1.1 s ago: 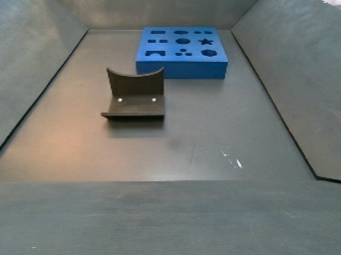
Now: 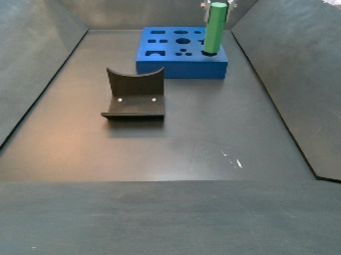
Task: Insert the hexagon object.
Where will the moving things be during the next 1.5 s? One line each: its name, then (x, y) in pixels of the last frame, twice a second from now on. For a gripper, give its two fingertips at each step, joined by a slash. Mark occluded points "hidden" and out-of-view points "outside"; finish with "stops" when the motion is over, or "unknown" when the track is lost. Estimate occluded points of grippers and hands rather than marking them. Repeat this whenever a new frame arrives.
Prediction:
green hexagonal peg: (215, 28) (215, 30) (213, 37) (212, 43)
robot gripper: (207, 22)/(226, 22) (207, 24)/(225, 24) (206, 32)/(223, 32) (205, 38)/(222, 38)

